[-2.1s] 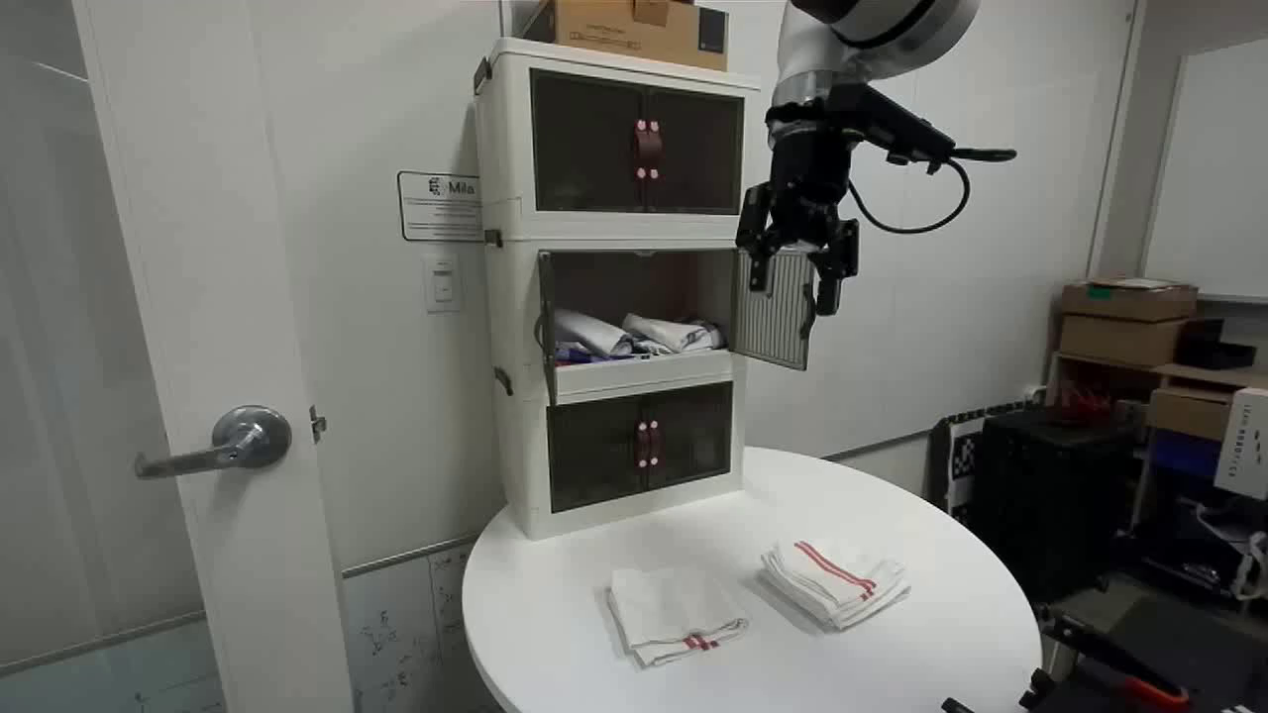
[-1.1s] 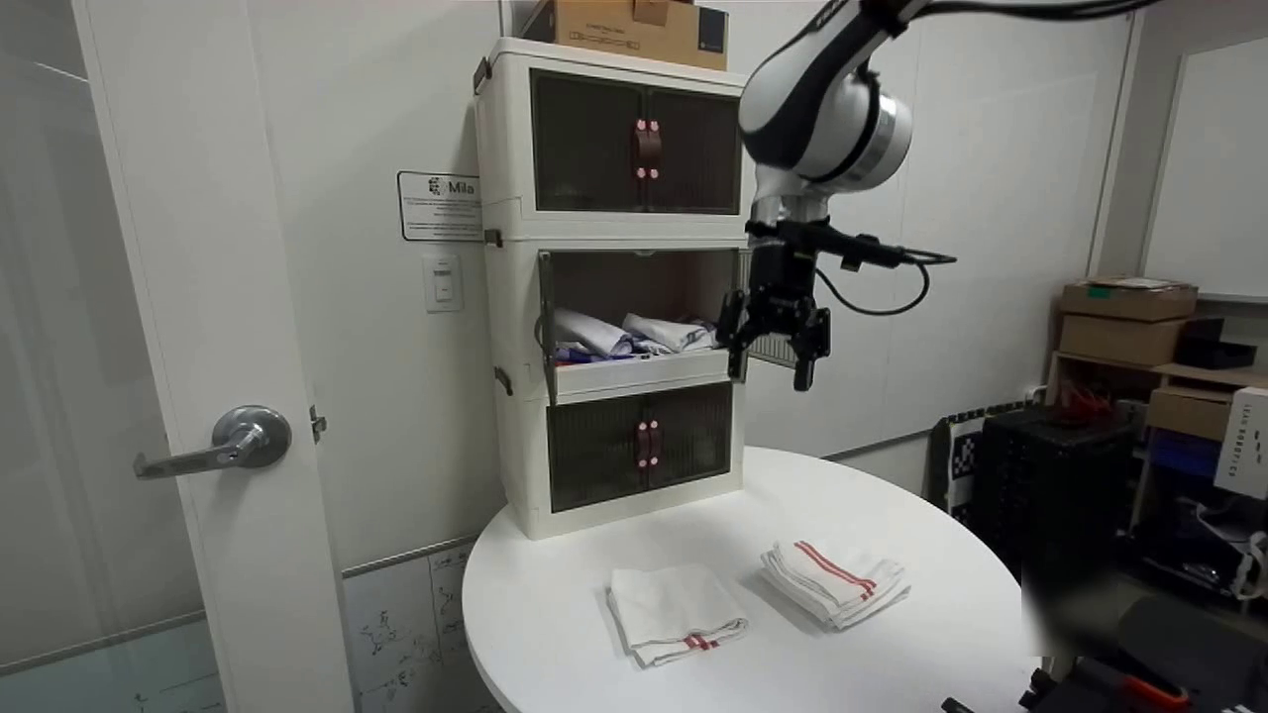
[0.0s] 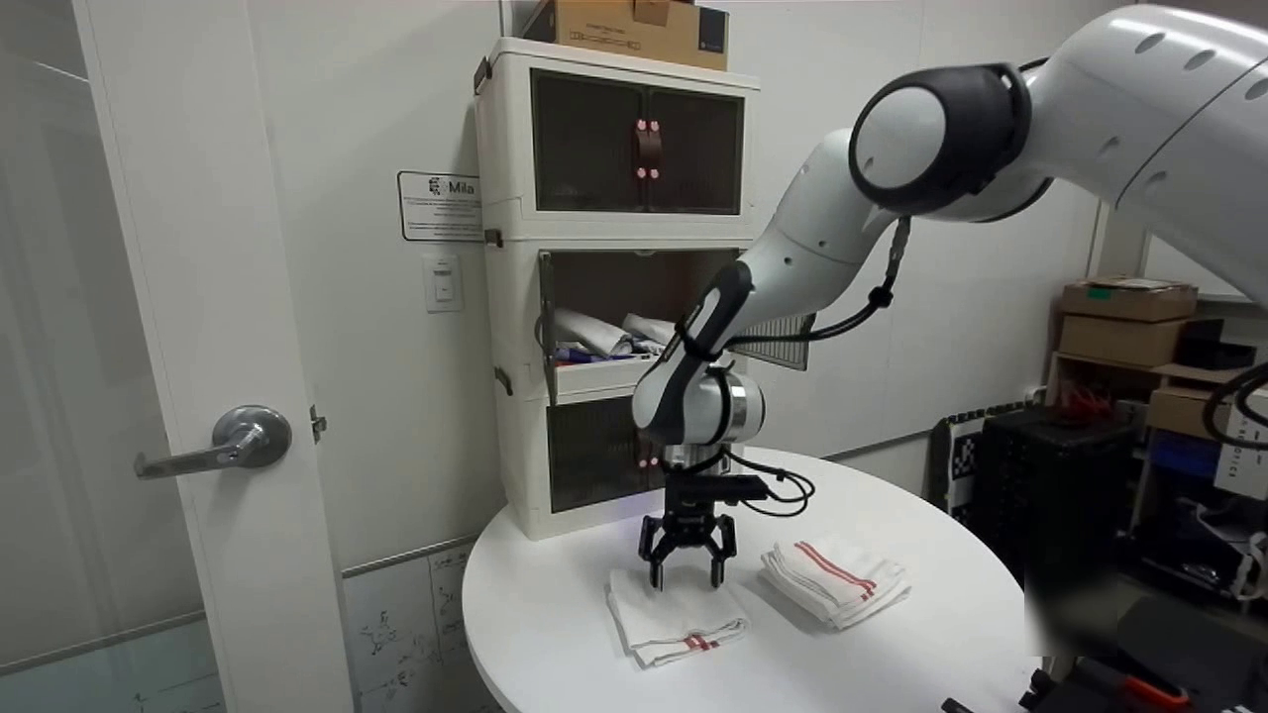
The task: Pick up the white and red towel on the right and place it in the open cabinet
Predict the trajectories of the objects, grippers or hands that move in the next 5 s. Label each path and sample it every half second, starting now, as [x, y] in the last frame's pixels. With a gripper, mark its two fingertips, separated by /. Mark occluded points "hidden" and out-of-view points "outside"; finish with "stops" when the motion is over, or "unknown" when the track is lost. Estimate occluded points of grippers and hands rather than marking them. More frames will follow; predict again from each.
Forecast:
gripper: [716, 585]/[662, 589] [686, 590]/[640, 593] [674, 618]/[650, 621] [696, 620]/[644, 630] [711, 634]/[651, 645] [711, 620]/[655, 629] [713, 637]/[691, 642] [700, 639]/[699, 639] [693, 612]/[689, 612] [693, 593]/[689, 594] [772, 582]/[736, 590]

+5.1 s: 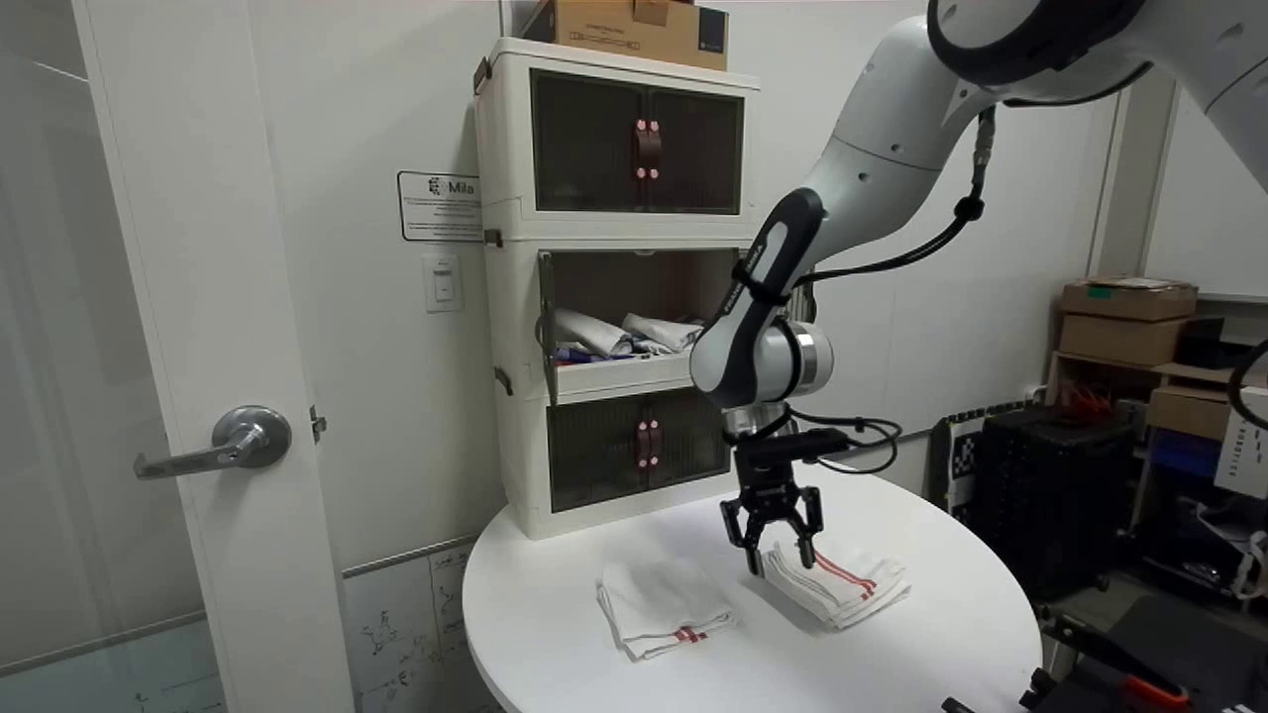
white towel with red stripes: [834, 578] [834, 578] [834, 578] [835, 578] [836, 578] [835, 579] [831, 580] [810, 560] [770, 517] [730, 472] [690, 385]
gripper: [805, 569]/[761, 578] [889, 531]/[841, 550] [846, 560]/[799, 580] [826, 587]/[786, 604] [817, 587]/[794, 596] [813, 581]/[786, 590] [802, 583]/[795, 586] [795, 562]/[787, 563] [783, 525]/[776, 525] [733, 456]/[725, 454] [686, 368]/[679, 366]

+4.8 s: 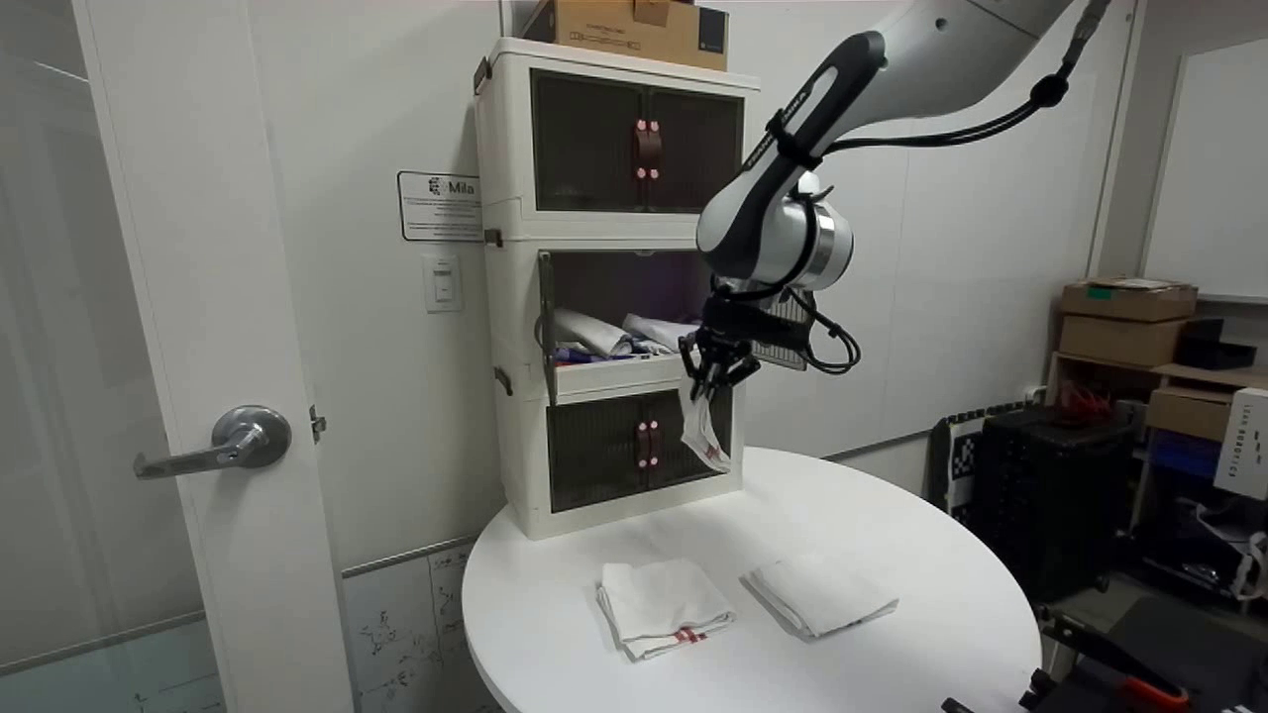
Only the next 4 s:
white towel with red stripes: [701, 424] [677, 330] [697, 283] [691, 319] [688, 321] [679, 325] [676, 331] stops
gripper: [702, 404]/[695, 403] [679, 312]/[672, 311] [686, 260]/[680, 259] [677, 298]/[672, 298] [675, 304]/[669, 304] [650, 315]/[629, 315] [649, 319]/[606, 319] [660, 384]/[612, 383] [742, 452]/[684, 454]

